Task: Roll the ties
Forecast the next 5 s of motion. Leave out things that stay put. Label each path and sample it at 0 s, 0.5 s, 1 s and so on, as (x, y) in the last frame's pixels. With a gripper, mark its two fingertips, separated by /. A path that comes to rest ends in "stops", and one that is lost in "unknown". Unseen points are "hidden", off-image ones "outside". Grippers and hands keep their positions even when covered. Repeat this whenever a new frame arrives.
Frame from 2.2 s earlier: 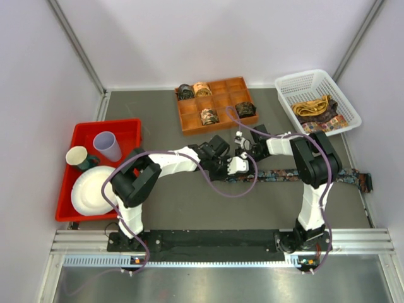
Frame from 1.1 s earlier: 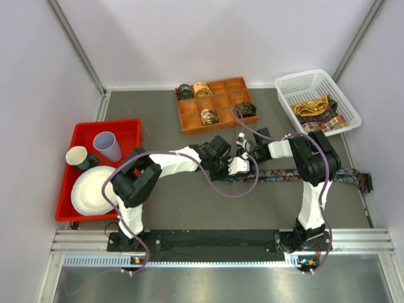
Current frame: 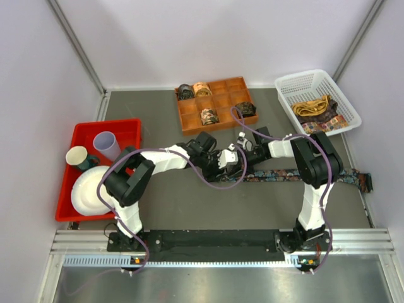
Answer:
robot's left gripper: (219, 171)/(221, 181) (222, 175)/(222, 180) (226, 175)/(226, 179) (227, 174)/(229, 181) (227, 175)/(228, 180) (228, 175)/(228, 180) (228, 175)/(228, 180) (228, 175)/(228, 180) (228, 175)/(228, 180) (228, 171)/(229, 182) (222, 172)/(223, 184)

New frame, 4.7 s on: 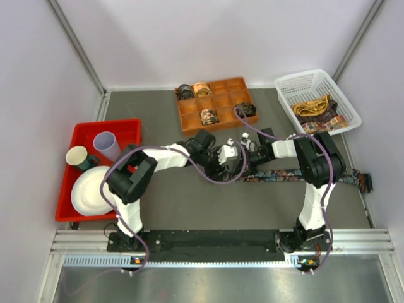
robot's left gripper: (222, 169)/(224, 180) (225, 174)/(226, 186) (229, 170)/(231, 181) (230, 174)/(231, 178) (231, 175)/(231, 179) (230, 175)/(230, 178) (229, 175)/(229, 178) (228, 173)/(230, 181) (225, 168)/(227, 181) (234, 172)/(235, 183) (234, 172)/(235, 182)
robot's right gripper: (232, 177)/(232, 177) (233, 177)/(233, 177) (234, 177)/(234, 177) (234, 177)/(235, 177) (237, 171)/(242, 175) (232, 171)/(235, 173) (231, 172)/(234, 175) (232, 175)/(232, 175) (233, 176)/(233, 176) stops

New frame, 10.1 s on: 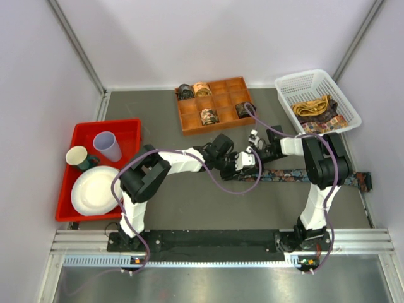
robot's right gripper: (238, 174)/(238, 174) (240, 176)/(240, 176) (244, 176)/(244, 176) (244, 171)/(250, 175) (243, 172)/(246, 174) (242, 174)/(242, 174) (245, 175)/(245, 175) (245, 175)/(245, 175) (247, 169)/(251, 172) (243, 170)/(245, 172) (246, 172)/(246, 172)

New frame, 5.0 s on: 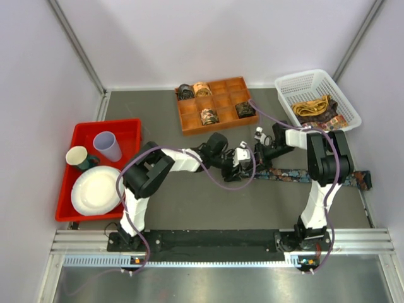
robot's left gripper: (240, 168)/(242, 180) (246, 168)/(247, 177) (242, 167)/(243, 173) (238, 167)/(239, 173) (235, 171)/(236, 177) (234, 172)/(235, 178) (226, 170)/(228, 182) (234, 169)/(235, 182) (242, 168)/(243, 180) stops
robot's right gripper: (246, 172)/(246, 172) (249, 172)/(249, 172) (247, 167)/(253, 169) (243, 168)/(247, 171) (240, 168)/(243, 170) (237, 172)/(238, 172) (239, 174)/(239, 174) (243, 175)/(243, 175) (245, 176)/(245, 176) (245, 175)/(245, 175) (244, 166)/(248, 169)

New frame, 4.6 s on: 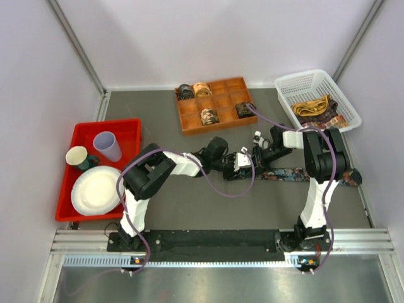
robot's left gripper: (243, 171)/(243, 178) (242, 171)/(243, 177) (242, 170)/(243, 178) (225, 160)/(231, 176) (230, 153)/(231, 174) (235, 165)/(237, 182) (242, 169)/(243, 178) (235, 173)/(236, 180) (234, 175)/(235, 182) (234, 175)/(235, 182) (235, 172)/(236, 185)
robot's right gripper: (245, 174)/(246, 175) (242, 167)/(246, 169) (243, 172)/(243, 172) (243, 173)/(243, 173) (243, 173)/(243, 173) (244, 173)/(244, 173) (244, 173)/(244, 173) (240, 175)/(241, 176) (239, 174)/(242, 176) (237, 176)/(237, 176) (240, 176)/(240, 176)

